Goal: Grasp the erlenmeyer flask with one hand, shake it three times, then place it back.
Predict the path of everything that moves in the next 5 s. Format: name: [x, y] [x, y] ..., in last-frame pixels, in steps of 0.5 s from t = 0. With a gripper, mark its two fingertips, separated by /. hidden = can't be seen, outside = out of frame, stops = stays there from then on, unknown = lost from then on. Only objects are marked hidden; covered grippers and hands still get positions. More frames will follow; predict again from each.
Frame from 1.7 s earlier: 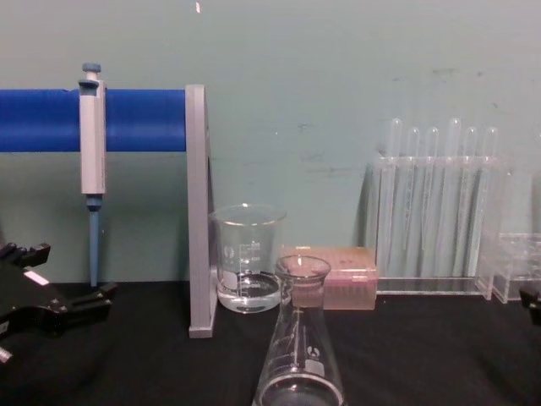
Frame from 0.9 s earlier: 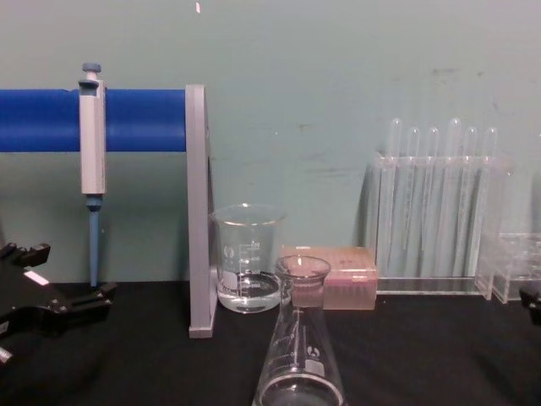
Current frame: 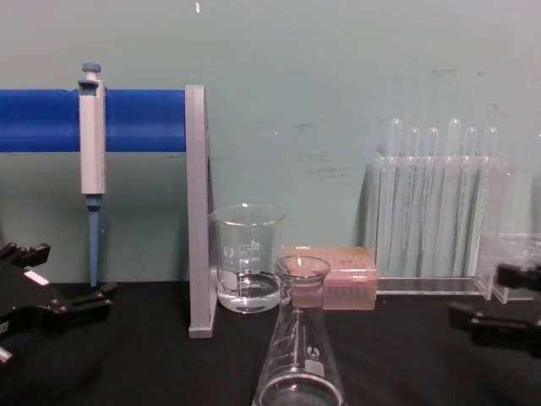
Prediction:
glass erlenmeyer flask: [300, 354] [300, 354] [300, 354] [300, 354] [300, 354] [300, 354] [300, 353] [302, 353] [303, 352] [312, 322] [331, 263]
robot's right gripper: [455, 310]/[503, 272] [376, 330]/[419, 283] [313, 336]/[356, 287] [278, 328]/[322, 282] [262, 319]/[308, 275] [256, 316]/[302, 273] [254, 316]/[300, 274] [261, 309]/[293, 280] [267, 303]/[288, 284] [276, 273]/[297, 256] [298, 201]/[322, 187]

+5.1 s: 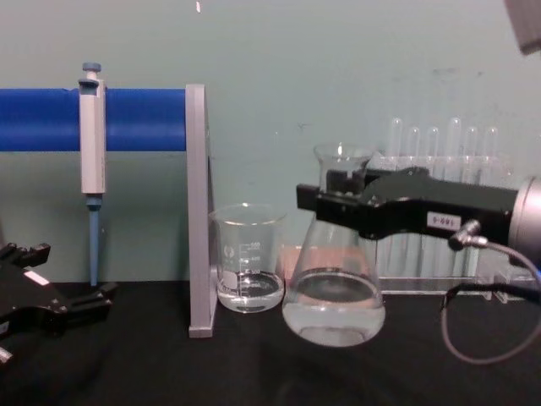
glass erlenmeyer flask: [336, 250] [353, 216] [358, 211] [359, 214] [357, 218] [328, 230] [299, 241] [272, 254] [253, 269] [293, 249] [348, 224]
robot's right gripper: [302, 192]/[326, 179] [321, 156]/[346, 144] [327, 150]/[353, 139] [329, 154]/[354, 144] [327, 157]/[352, 147] [323, 160]/[348, 149] [281, 170]/[307, 158] [229, 183]/[255, 170] [205, 198]/[232, 182] [242, 181]/[269, 168] [320, 162]/[346, 152]

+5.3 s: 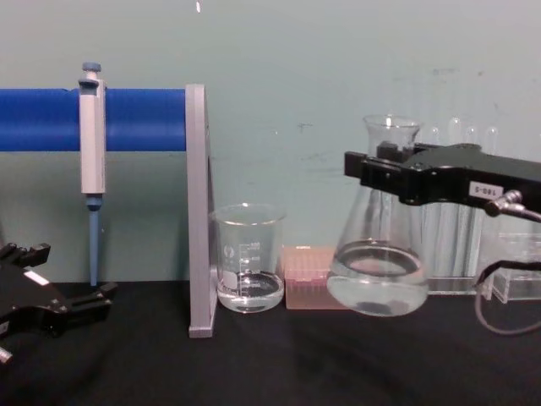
glass erlenmeyer flask: [381, 219] [391, 217] [376, 219] [321, 239] [276, 262] [263, 266] [303, 249] [366, 227] [397, 219] [406, 219] [375, 222]
robot's right gripper: [353, 159]/[380, 150] [375, 156]/[402, 147] [346, 159]/[372, 149] [287, 173]/[313, 161] [230, 192]/[257, 177] [207, 201]/[234, 185] [272, 177]/[298, 165] [338, 161]/[364, 151] [390, 156]/[416, 147] [384, 157]/[411, 148] [345, 159]/[371, 149]

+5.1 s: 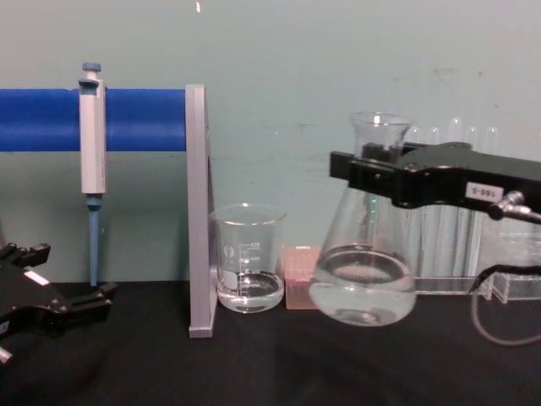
glass erlenmeyer flask: [367, 223] [336, 235] [317, 249] [310, 266] [305, 291] [305, 317] [304, 337] [303, 351] [302, 357] stops
robot's right gripper: [337, 160]/[363, 150] [293, 170]/[318, 159] [282, 184]/[308, 171] [273, 200]/[298, 187] [269, 228]/[293, 214] [269, 259]/[292, 243] [267, 279]/[290, 263] [264, 299]/[287, 282] [265, 306]/[288, 289] [264, 308]/[287, 291] [258, 314]/[294, 287]

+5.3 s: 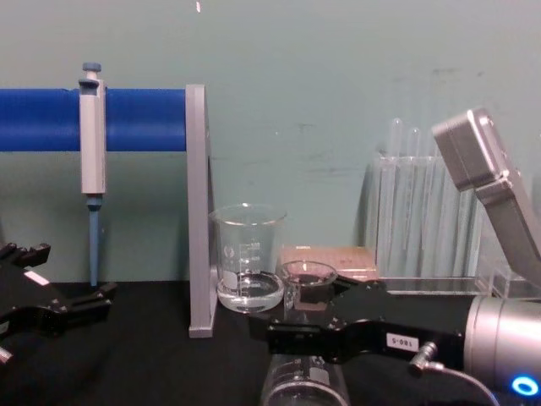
robot's right gripper: [253, 318]/[299, 284] [252, 320]/[302, 283] [293, 326]/[340, 286] [360, 321]/[402, 280] [405, 270]/[456, 244] [425, 263]/[489, 248] [419, 300]/[483, 285] [415, 308]/[479, 292] stops

